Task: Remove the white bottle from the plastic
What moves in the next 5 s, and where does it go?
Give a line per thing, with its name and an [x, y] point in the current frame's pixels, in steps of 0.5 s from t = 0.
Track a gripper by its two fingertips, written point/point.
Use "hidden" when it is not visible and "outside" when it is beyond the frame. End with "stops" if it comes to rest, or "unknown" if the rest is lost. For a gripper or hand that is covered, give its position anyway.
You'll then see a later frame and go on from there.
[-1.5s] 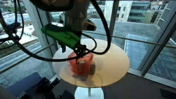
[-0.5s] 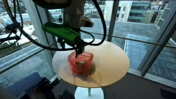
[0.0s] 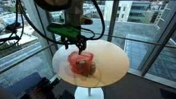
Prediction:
gripper: [79, 54]/[67, 49] [84, 55]/[73, 52] [84, 56]/[73, 54] [83, 56]/[73, 53] [82, 58]/[72, 56] [85, 61]/[75, 59] [84, 61]/[75, 59] [85, 60]/[75, 59] [87, 61]/[77, 60] [86, 62]/[78, 62] [84, 62]/[82, 62]

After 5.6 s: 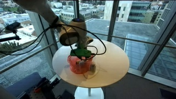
gripper: [86, 60]/[82, 60] [88, 60]/[79, 59] [87, 61]/[78, 60] [86, 61]/[76, 61] [86, 61]/[76, 62] [87, 61]/[77, 63] [87, 61]/[77, 63] [87, 62]/[77, 63] [87, 62]/[78, 63] [85, 63]/[80, 64] [83, 63]/[82, 63]

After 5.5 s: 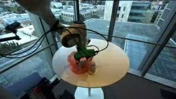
white bottle: [82, 66] [82, 66] [82, 66] [82, 65] [83, 64] [82, 58] [85, 52] [91, 46] [98, 47] [103, 57] [103, 65]
gripper: [86, 62]/[80, 63] [88, 61]/[78, 63] [87, 62]/[78, 64] [85, 63]/[80, 64] [85, 62]/[80, 63] [85, 57]/[79, 57] [88, 49]/[82, 49] [94, 43]/[88, 42] [101, 43]/[95, 42] [107, 55]/[101, 52] [107, 63]/[101, 60]

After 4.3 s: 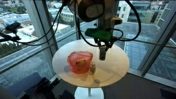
white bottle: [103, 53] [104, 63] [102, 68] [101, 70] stops
gripper: [106, 50]/[100, 48] [108, 61]/[102, 58] [106, 67]/[100, 64] [104, 69]/[99, 66] [103, 69]/[98, 66] [103, 69]/[98, 66] [104, 69]/[96, 65] [105, 65]/[95, 61] [101, 60]/[91, 55] [95, 57]/[85, 53] [87, 52]/[78, 47]

